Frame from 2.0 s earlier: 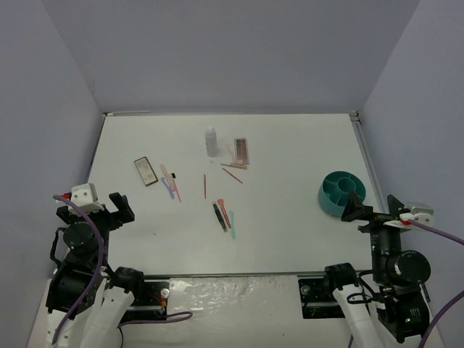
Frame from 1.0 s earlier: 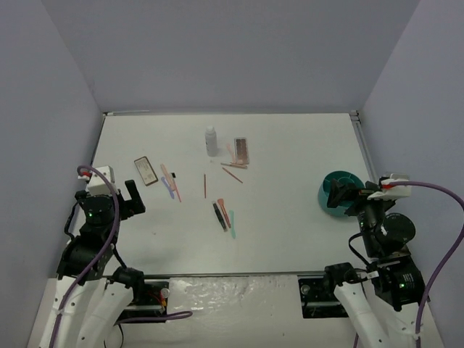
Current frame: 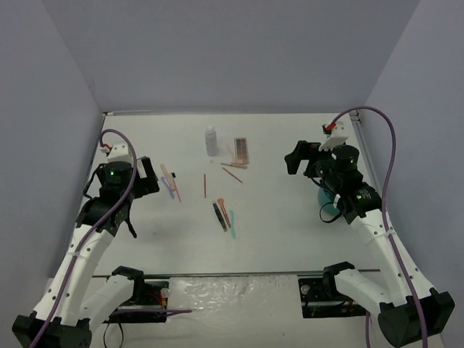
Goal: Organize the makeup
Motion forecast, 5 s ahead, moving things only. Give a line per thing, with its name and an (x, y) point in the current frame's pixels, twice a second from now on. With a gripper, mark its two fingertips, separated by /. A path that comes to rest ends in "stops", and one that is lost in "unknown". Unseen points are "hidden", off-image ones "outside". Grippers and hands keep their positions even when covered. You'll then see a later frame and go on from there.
pale pink flat makeup stick: (167, 177) (167, 177) (167, 177) (168, 177) (169, 177) (170, 173) (200, 144) (247, 159) (255, 155) hidden hidden
robot's left gripper: (124, 185)/(153, 179) (150, 183)/(171, 176) (165, 179)/(171, 177) (168, 181)/(171, 179) (168, 181)/(172, 179) (167, 174)/(170, 173) (196, 153)/(199, 154) (241, 166)/(243, 168) (251, 162)/(253, 164) (256, 165)/(259, 167) (239, 155)/(261, 171)
robot's right gripper: (286, 157)/(313, 156) (285, 164)/(312, 163) (287, 167)/(313, 165) (287, 167)/(314, 165) (286, 169)/(313, 166) (286, 169)/(313, 166) (278, 159)/(302, 153) (261, 147)/(277, 141) (253, 149)/(264, 145) (259, 147)/(261, 147) (287, 148)/(291, 148)

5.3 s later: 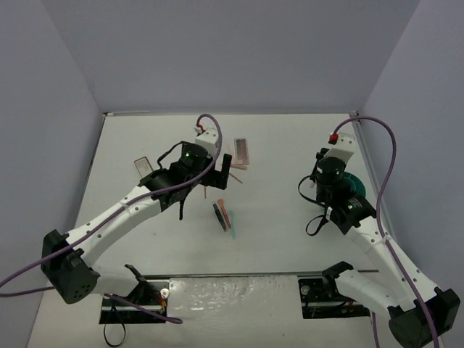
black makeup tube with clear cap: (220, 217) (220, 217) (220, 217) (220, 217) (220, 217) (220, 217) (220, 217) (219, 217) (210, 218) hidden (266, 174)
robot's left gripper: (200, 165)/(227, 173) (166, 165)/(195, 168) (167, 173)/(195, 176) (172, 181)/(199, 182) (178, 190)/(204, 188) (202, 213)/(226, 211) (209, 217)/(224, 214) (211, 220)/(221, 218) (208, 223)/(212, 222) (218, 201)/(222, 202) (256, 183)/(260, 186)
robot's right gripper: (321, 161)/(325, 162) (341, 168)/(345, 170) (334, 170)/(337, 172) (331, 172)/(336, 174) (321, 163)/(344, 170) (323, 152)/(351, 159) (322, 160)/(350, 166) (322, 162)/(350, 168) (320, 163)/(348, 169) (294, 166)/(318, 163) (267, 172)/(285, 164)

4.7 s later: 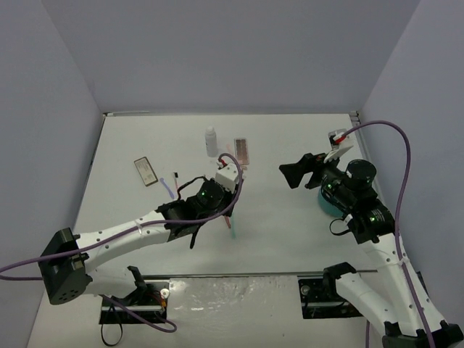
black makeup tube with clear cap: hidden (266, 174) (273, 171) (277, 172) (290, 173) hidden hidden hidden hidden hidden hidden
robot's left gripper: (233, 194)/(236, 196) (263, 180)/(266, 183) (269, 177)/(272, 181) (268, 176)/(274, 183) (223, 175)/(248, 186) (158, 165)/(188, 165) (145, 177)/(174, 177) (140, 176)/(170, 175) (140, 177)/(169, 176) (139, 177)/(168, 175) (134, 177)/(163, 174)
robot's right gripper: (281, 166)/(302, 160) (266, 171)/(283, 163) (266, 171)/(276, 167) (270, 171)/(273, 170) (310, 168)/(315, 168) (331, 171)/(335, 173) (338, 177)/(343, 179) (336, 181)/(341, 183) (323, 176)/(341, 182) (268, 162)/(286, 154) (237, 167)/(244, 160)

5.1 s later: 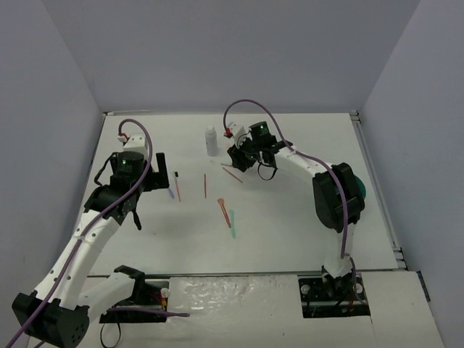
beige concealer tube with silver tip: (234, 166) (234, 167) (233, 170) (235, 168) hidden hidden (338, 173) (337, 174) (336, 175) (336, 175) hidden
robot's right gripper: (234, 166)/(239, 159) (230, 168)/(233, 162) (230, 169)/(232, 165) (233, 172)/(234, 169) (264, 149)/(267, 146) (322, 170)/(326, 170) (339, 174)/(343, 175) (330, 173)/(334, 172) (331, 174)/(335, 174) (334, 176)/(338, 176) (333, 177)/(339, 178)

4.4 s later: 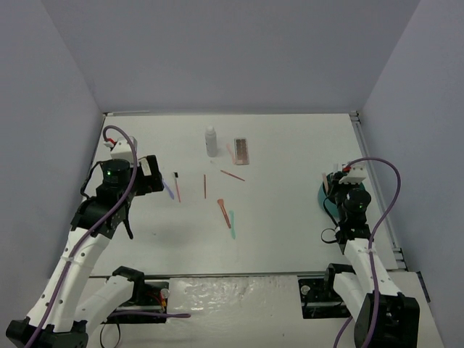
pink brow brush with black bristles: (178, 187) (178, 187) (178, 187) (178, 187) (178, 187) (178, 187) (178, 187) (179, 186) (196, 182) (225, 171) (239, 173)
robot's left gripper: (129, 178)/(159, 174) (129, 178)/(158, 174) (129, 178)/(158, 174) (137, 181)/(165, 178) (153, 192)/(179, 188) (170, 181)/(188, 178) (175, 186)/(182, 185) (179, 186)/(180, 186) (199, 178)/(201, 178) (225, 172)/(226, 173) (236, 175)/(238, 176)
robot's right gripper: (334, 176)/(338, 176) (333, 177)/(339, 177) (328, 171)/(338, 172) (273, 155)/(296, 149) (265, 175)/(290, 169) (267, 182)/(293, 175) (268, 182)/(293, 175) (268, 182)/(294, 175) (264, 174)/(289, 165) (247, 170)/(265, 159) (241, 173)/(256, 164)

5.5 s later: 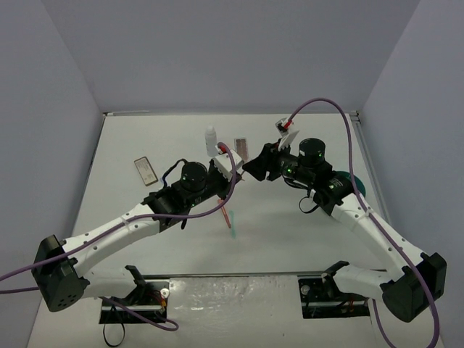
pink brow brush with black bristles: (242, 172) (246, 170) (252, 169) (286, 163) (327, 159) (334, 164) (341, 169) (340, 177) stops
robot's left gripper: (240, 175)/(241, 176) (242, 174)/(244, 175) (242, 172)/(246, 175) (212, 164)/(237, 178) (154, 168)/(183, 171) (144, 180)/(173, 180) (143, 180)/(171, 180) (143, 181)/(171, 180) (154, 187)/(180, 185) (184, 185)/(208, 184) (194, 188)/(209, 188)
robot's right gripper: (243, 166)/(251, 163) (242, 166)/(246, 165) (245, 166)/(246, 166) (292, 152)/(294, 152) (341, 150)/(343, 150) (351, 154)/(353, 155) (344, 162)/(346, 162) (338, 164)/(347, 168) (339, 150)/(364, 160) (328, 144)/(356, 152) (325, 148)/(353, 155)

